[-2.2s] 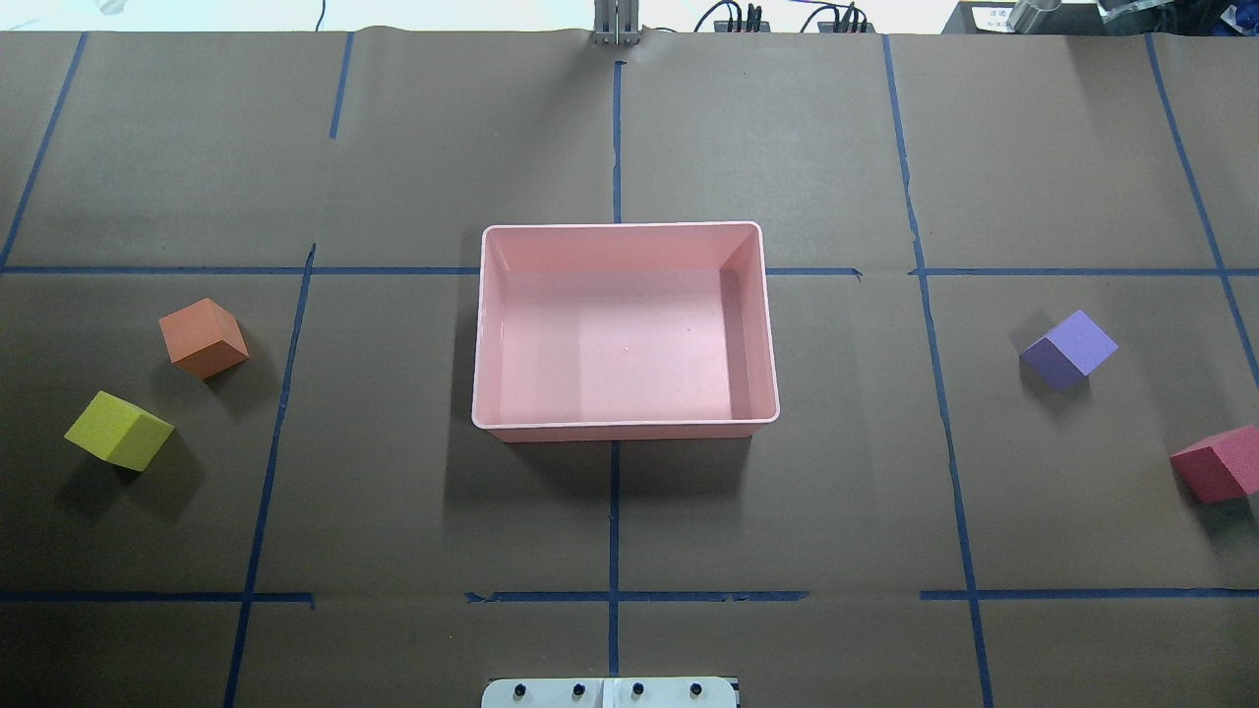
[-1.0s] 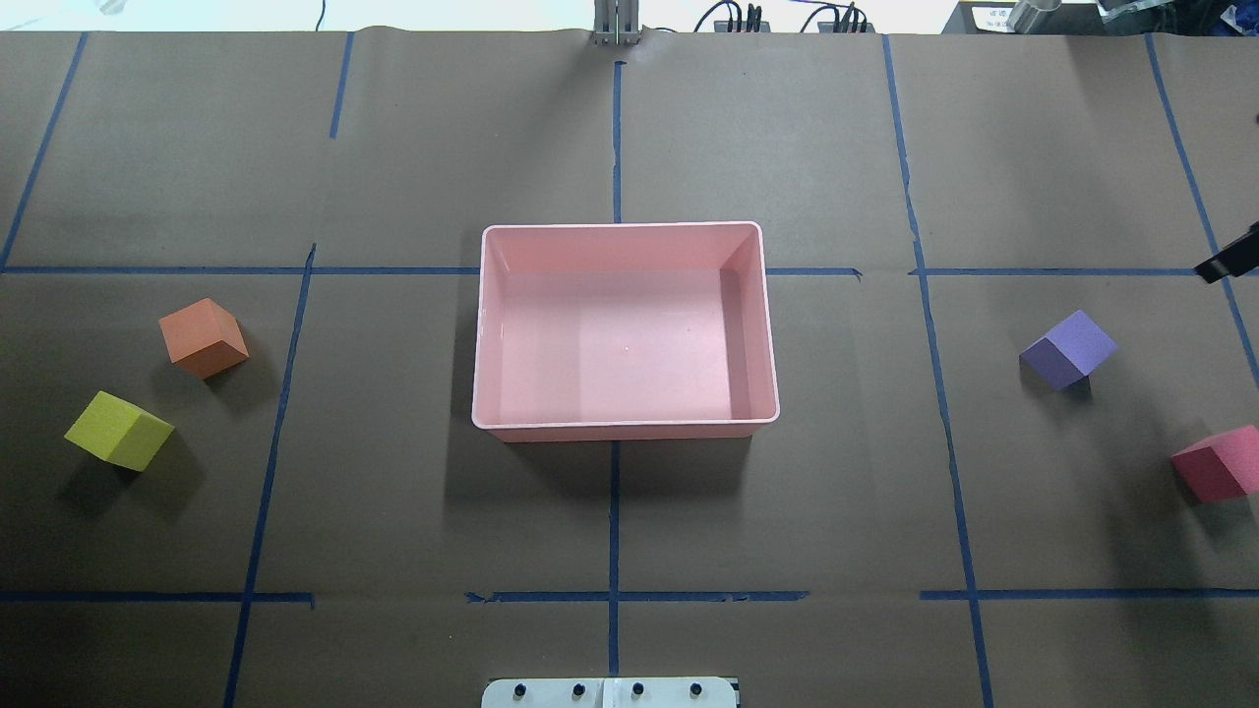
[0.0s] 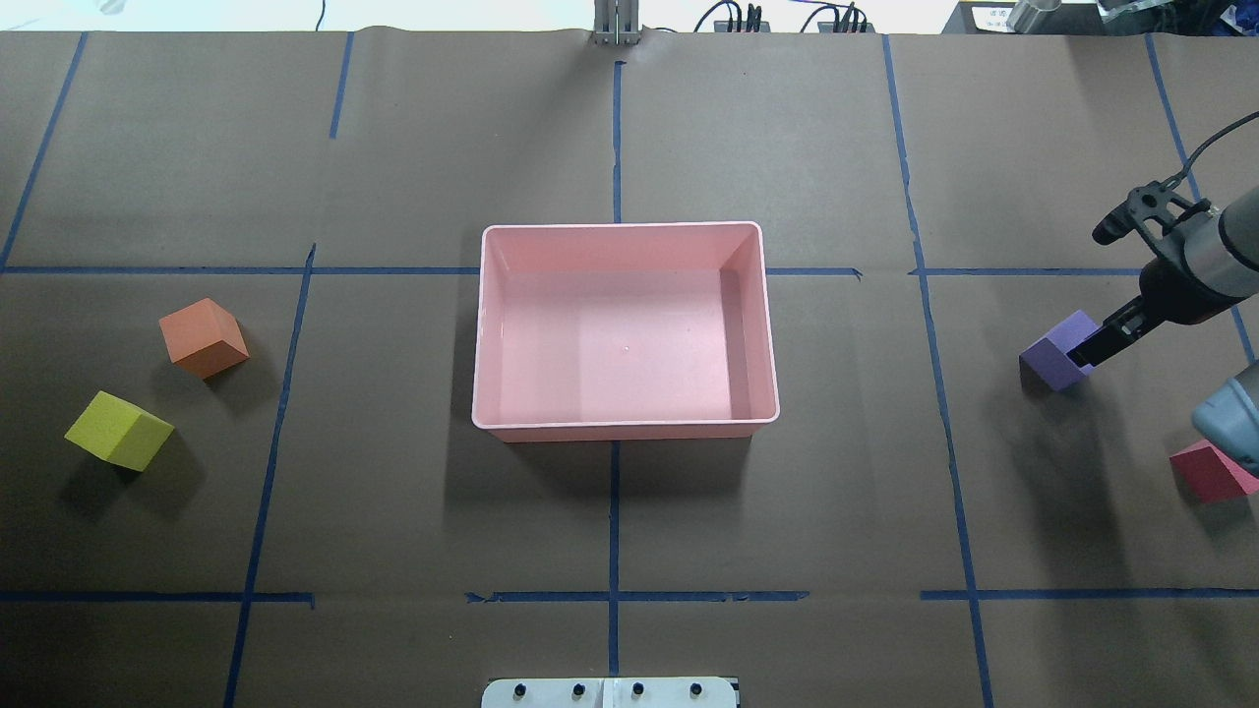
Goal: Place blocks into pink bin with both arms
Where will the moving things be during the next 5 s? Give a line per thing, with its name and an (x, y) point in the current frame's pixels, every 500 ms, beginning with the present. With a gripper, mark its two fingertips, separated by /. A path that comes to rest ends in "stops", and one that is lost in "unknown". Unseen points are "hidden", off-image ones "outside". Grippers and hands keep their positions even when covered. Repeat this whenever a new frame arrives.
purple block: (1068, 348) (1060, 343) (1047, 336) (911, 267) (740, 256) (639, 295) (632, 313) (626, 330) stops
robot's left gripper: outside outside outside outside outside outside outside outside/(51, 298) (53, 342)/(132, 310) (123, 358)/(199, 325) (151, 363)/(226, 333)
robot's right gripper: (1063, 369)/(1110, 332) (1040, 370)/(1073, 343) (995, 330)/(1028, 308) (868, 255)/(913, 243) (708, 243)/(766, 246) (648, 242)/(731, 256) (744, 210)/(828, 211) (913, 164)/(990, 149) (1080, 127)/(1145, 98) (1218, 128)/outside (1236, 133)/outside

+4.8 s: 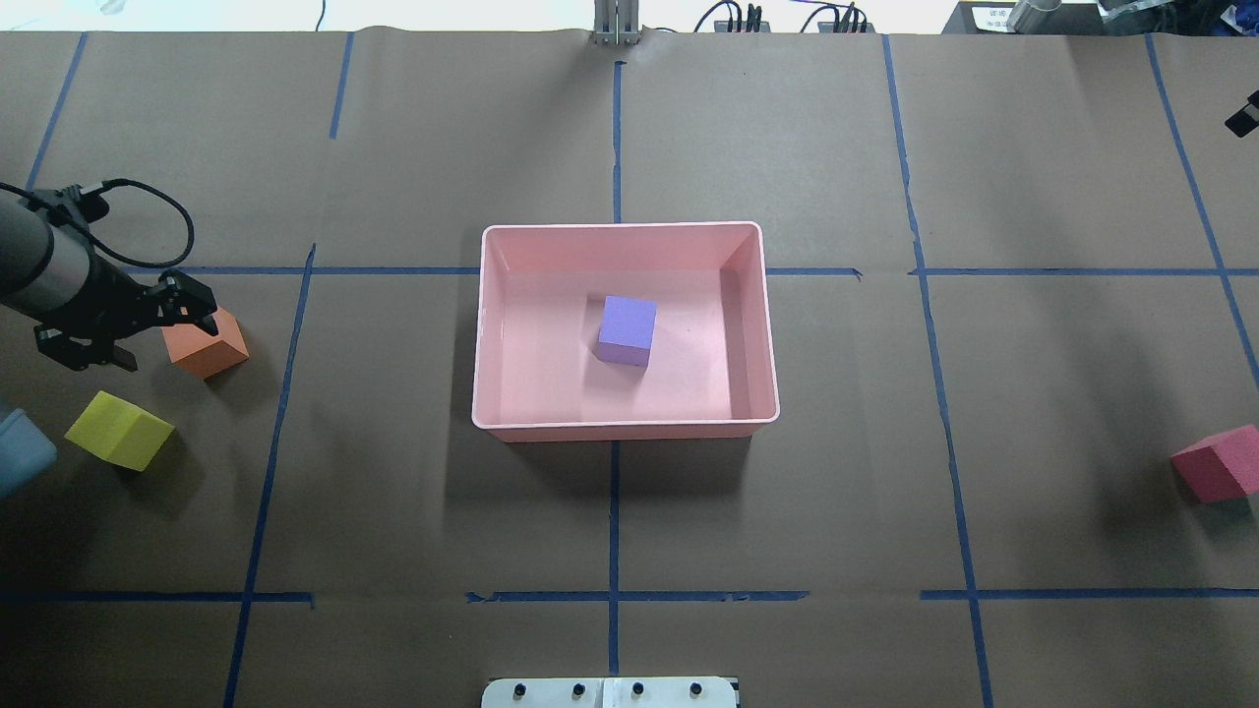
orange block: (203, 338) (203, 338) (205, 339) (207, 340) (293, 281) (435, 238) (529, 246) (539, 278) (549, 310) (559, 342) (559, 342)
robot's left gripper: (141, 363)/(216, 332) (160, 361)/(233, 332) (171, 358)/(234, 334) (197, 349)/(239, 332) (274, 295)/(316, 278) (417, 249)/(462, 234) (507, 255)/(577, 237) (501, 256)/(582, 238) stops
robot's right gripper: (1234, 133)/outside (1238, 134)/outside (1241, 138)/outside outside outside outside outside (1249, 327)/outside (1249, 415)/outside (1238, 447)/outside (1221, 469)/outside

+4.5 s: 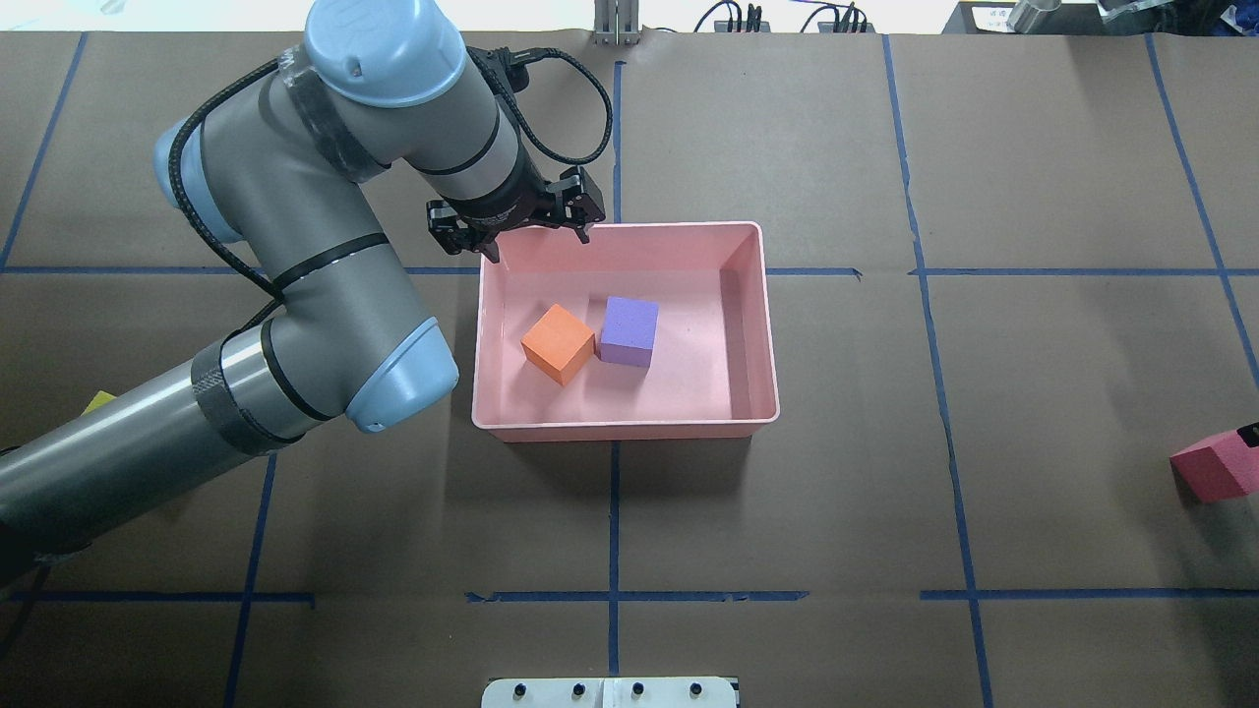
red block: (1222, 464) (1222, 464) (1222, 464) (1179, 427) (1087, 372) (936, 319) (797, 338) (710, 362) (716, 322) (718, 309) (718, 309)
robot's left gripper: (498, 255)/(580, 237) (493, 257)/(574, 239) (491, 258)/(572, 240) (465, 265)/(545, 253) (334, 237)/(412, 255) (158, 254)/(227, 287) (42, 307)/(102, 343) (26, 333)/(85, 368) (42, 347)/(102, 383) (76, 393)/(138, 428) (78, 409)/(137, 442)
robot's right gripper: (1238, 447)/outside (1221, 469)/outside (1201, 478)/(1252, 450) (1173, 452)/(1211, 432) (1072, 368)/(1118, 355) (914, 300)/(970, 297) (751, 303)/(811, 310) (674, 308)/(759, 325) (710, 281)/(796, 293) (745, 271)/(831, 281) (753, 275)/(839, 285)

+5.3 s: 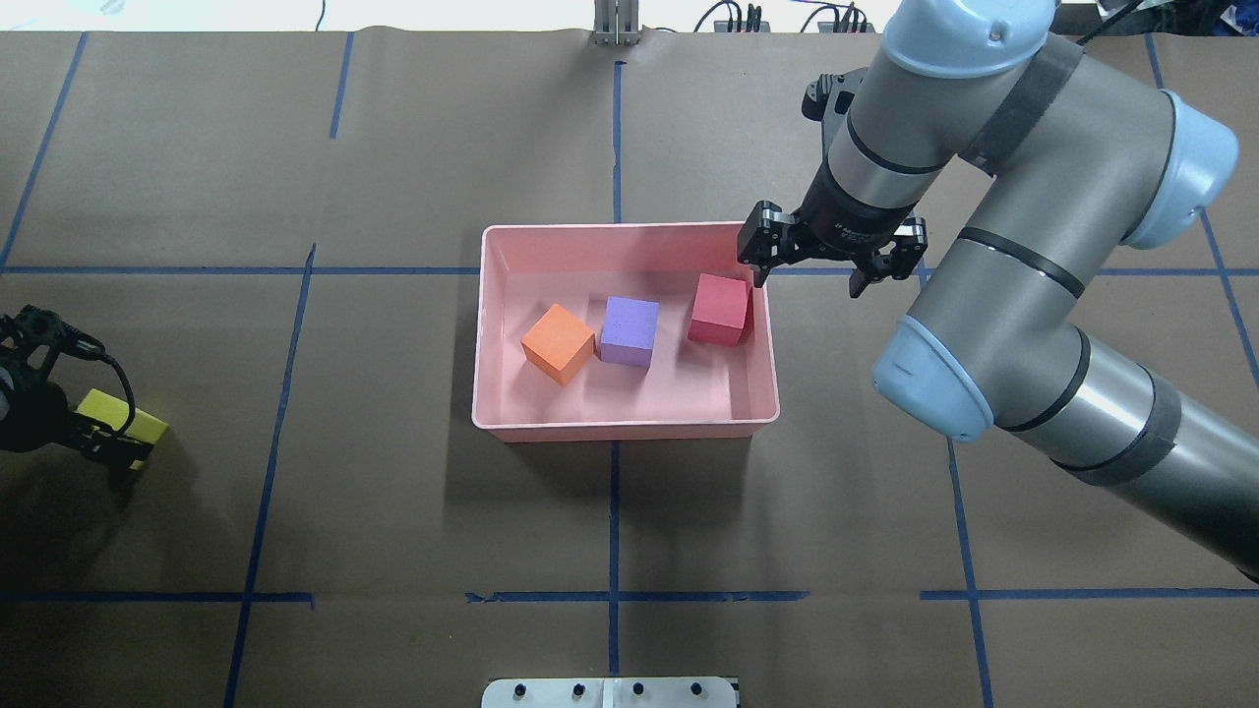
yellow block: (118, 431) (177, 378) (236, 326) (413, 307) (598, 321) (681, 368) (715, 382) stops
robot's left gripper: (94, 421)/(144, 449) (128, 416)/(162, 434) (231, 325)/(275, 340) (432, 292)/(484, 296) (591, 315)/(643, 315) (619, 321)/(703, 320) (475, 305)/(559, 317) (222, 199)/(297, 230) outside outside outside
robot's right gripper: (760, 279)/(847, 288) (779, 277)/(865, 284) (898, 250)/(980, 244) (1115, 241)/(1187, 217) (1257, 277)/outside outside outside outside outside stops

